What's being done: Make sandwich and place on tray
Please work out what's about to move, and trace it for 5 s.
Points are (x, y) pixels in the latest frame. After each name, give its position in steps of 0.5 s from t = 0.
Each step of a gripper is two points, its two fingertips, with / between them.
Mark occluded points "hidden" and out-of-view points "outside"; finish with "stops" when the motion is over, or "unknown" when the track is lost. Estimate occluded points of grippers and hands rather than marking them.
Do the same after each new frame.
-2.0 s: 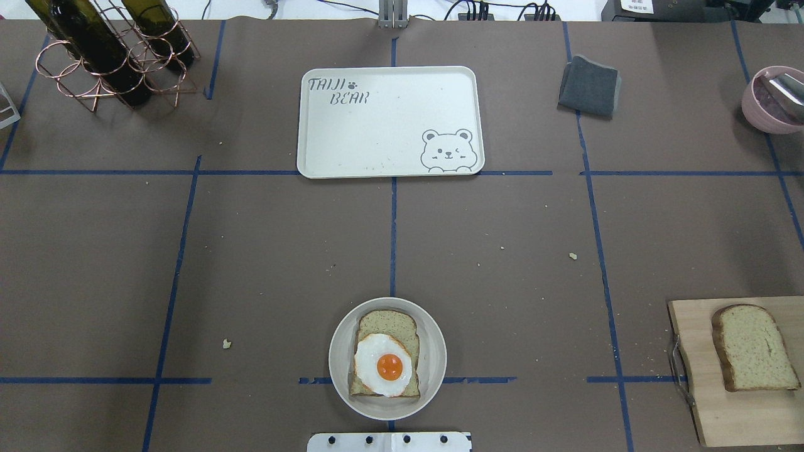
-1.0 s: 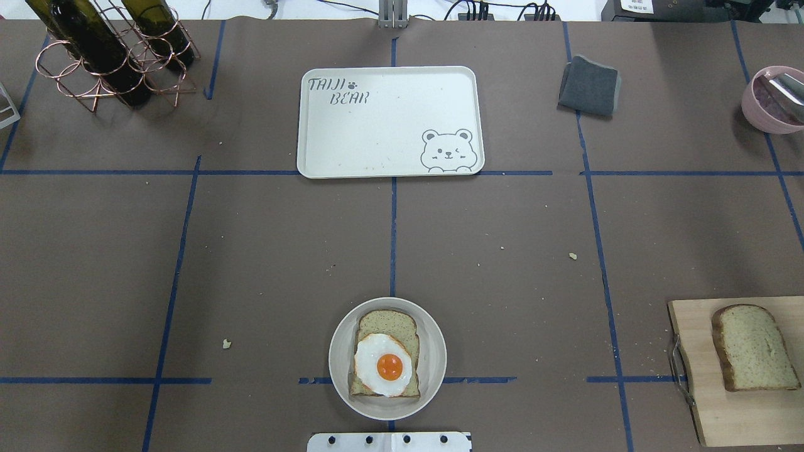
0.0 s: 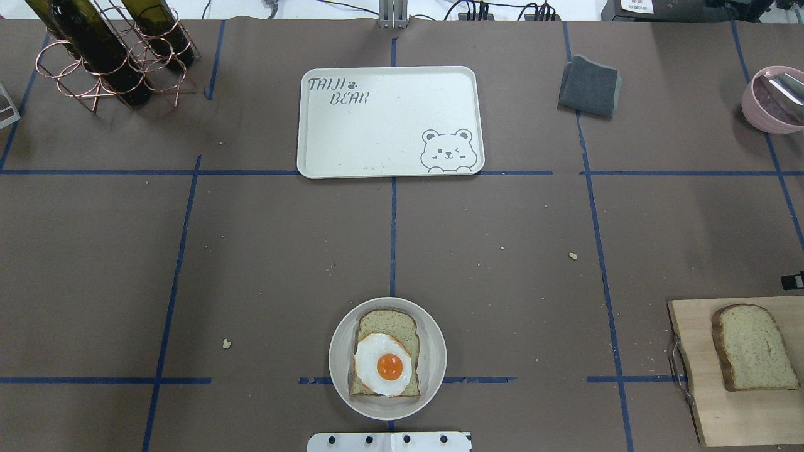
plain bread slice: (755, 348) (755, 348) (755, 348) (755, 348) (755, 348) (752, 349) (739, 350) (699, 344) (591, 325) (474, 321) (423, 339)
robot's right gripper: (774, 288)/outside (757, 314)/(791, 312) (759, 335)/(789, 332) (760, 340)/(782, 338) (760, 342)/(777, 340) (762, 343)/(766, 342) (753, 338)/(757, 338) (717, 332)/(719, 331) (602, 307)/(604, 306) (473, 312)/(476, 313) (410, 342)/(413, 342)

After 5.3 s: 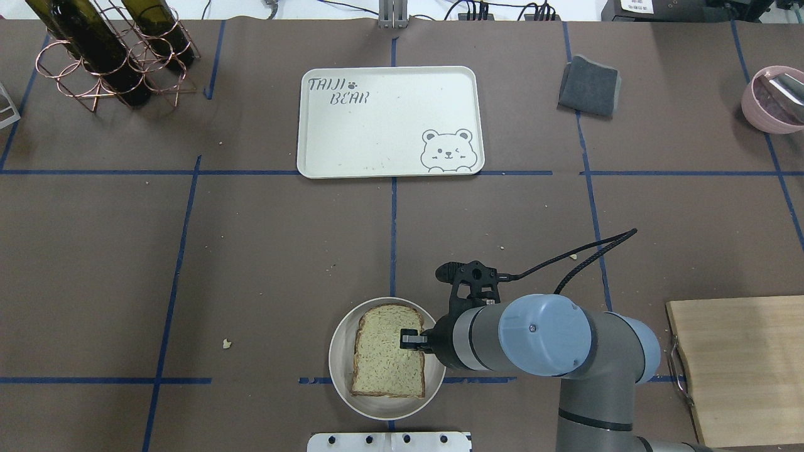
robot's left gripper: outside outside outside outside outside (113, 165)/(150, 184) (236, 250)/(279, 257) (282, 311)/(322, 311) (309, 336)/(341, 337) (317, 344)/(343, 345) (329, 354)/(345, 355)
robot's right gripper: (414, 346)/(417, 346) (408, 331)/(426, 333) (431, 272)/(483, 280) (539, 199)/(589, 195) (748, 180)/(795, 160) outside outside stops

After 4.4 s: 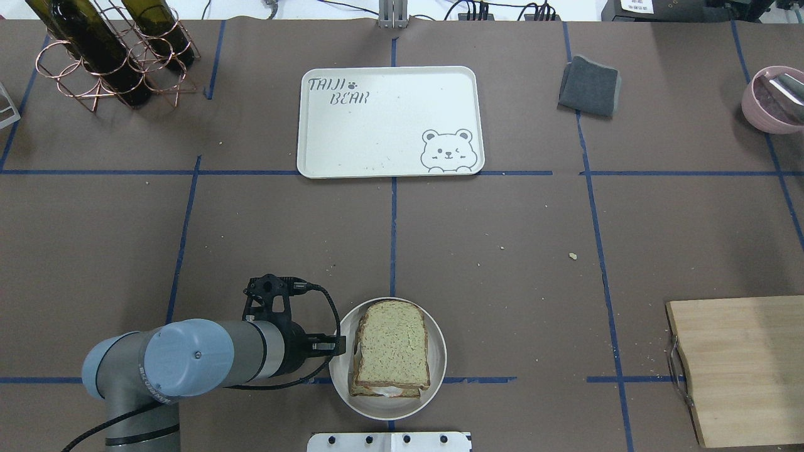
plain bread slice: (392, 345) (392, 345) (393, 349) (400, 351) (405, 310) (404, 205) (403, 109) (400, 108) stops
round white plate: (387, 358) (387, 358) (388, 361) (394, 361) (398, 318) (396, 214) (394, 117) stops
bread slice with egg: (386, 355) (386, 355) (387, 358) (393, 359) (397, 318) (395, 215) (394, 120) stops
fried egg: (383, 364) (383, 364) (385, 367) (390, 369) (394, 327) (394, 222) (392, 126) stops
robot's left gripper: (315, 341)/(342, 342) (327, 351)/(345, 352) (333, 359)/(344, 360) (339, 359)/(341, 359) (343, 314)/(345, 314) (345, 191)/(347, 191) (346, 116)/(348, 116) (346, 115)/(348, 115) (333, 105)/(357, 105) (263, 103)/(305, 110) (150, 118)/(193, 139)

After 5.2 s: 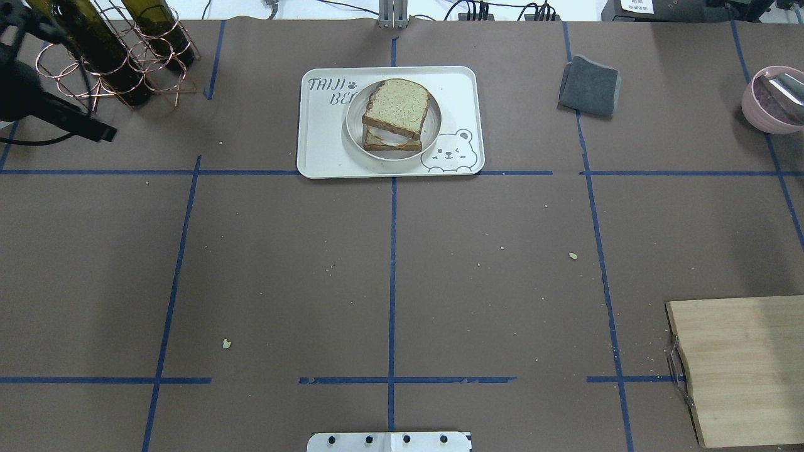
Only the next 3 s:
robot's left gripper: (64, 112)/(109, 136) outside outside outside outside stops

